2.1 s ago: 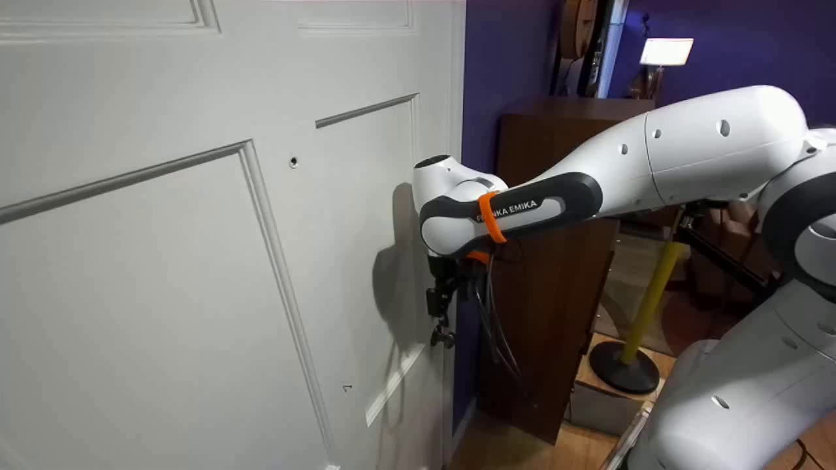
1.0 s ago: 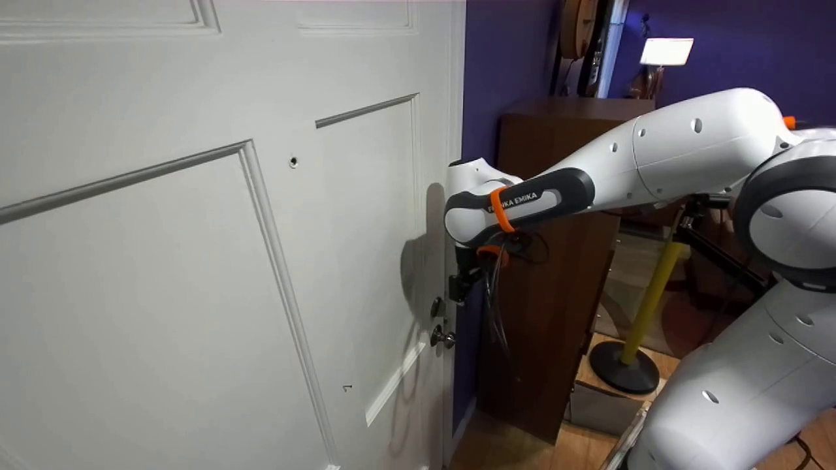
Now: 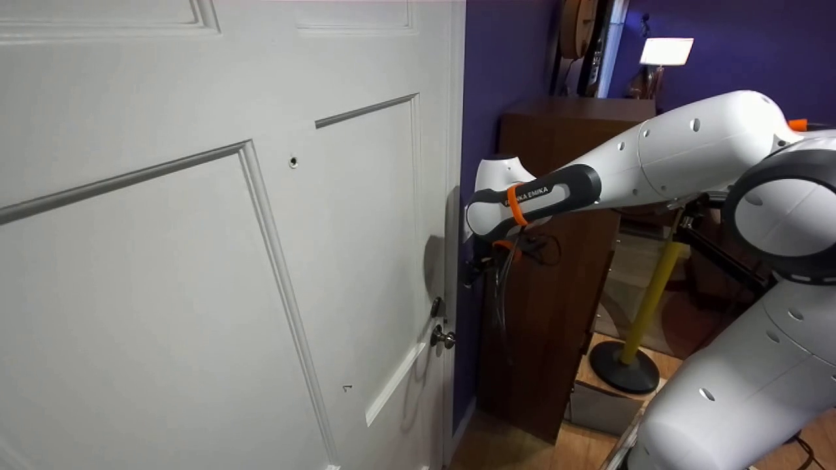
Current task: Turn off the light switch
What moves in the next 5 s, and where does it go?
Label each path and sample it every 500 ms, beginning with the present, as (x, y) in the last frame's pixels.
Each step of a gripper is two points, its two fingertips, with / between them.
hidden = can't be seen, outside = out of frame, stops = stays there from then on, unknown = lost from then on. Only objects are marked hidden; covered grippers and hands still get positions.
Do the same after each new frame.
gripper: (494, 280)/(470, 292) (501, 270)/(476, 277) (500, 256)/(474, 256) (497, 255)/(472, 253) (501, 247)/(476, 243) (495, 239)/(483, 236) (487, 234)/(487, 234) (480, 233)/(480, 233) (477, 231)/(477, 231) stops

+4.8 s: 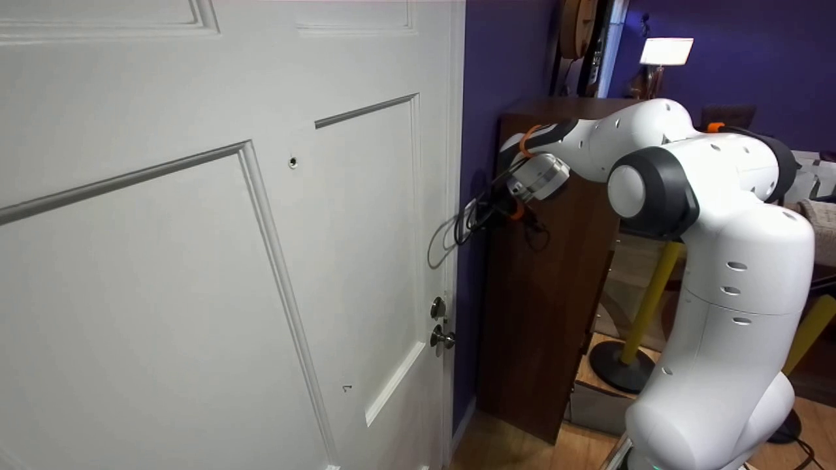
gripper: (473, 231)/(472, 231) (472, 231)/(472, 231) (469, 233)/(469, 233) (475, 235)/(474, 235) (473, 232)/(473, 231) (473, 230)/(472, 230) (472, 230)/(472, 230) (469, 233)/(469, 233) (468, 233)/(468, 233) (477, 228)/(477, 228) (493, 226)/(490, 225)

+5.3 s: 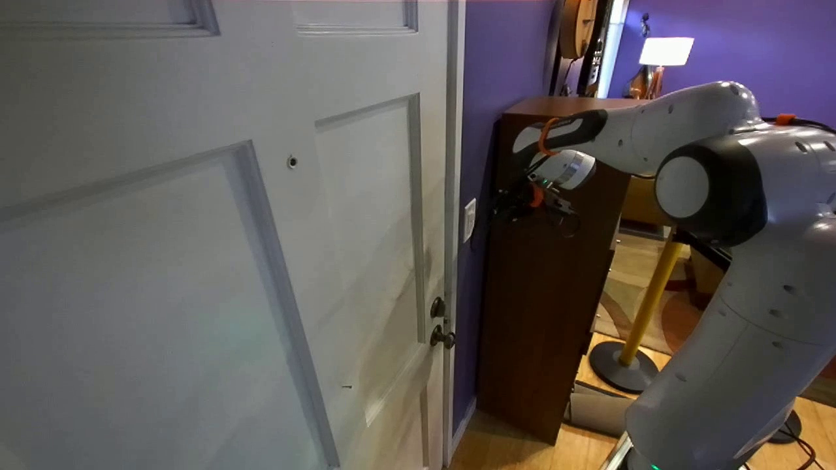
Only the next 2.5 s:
gripper: (505, 223)/(494, 219) (528, 212)/(503, 203) (546, 204)/(518, 194) (562, 203)/(533, 191) (575, 203)/(544, 190) (584, 199)/(552, 186)

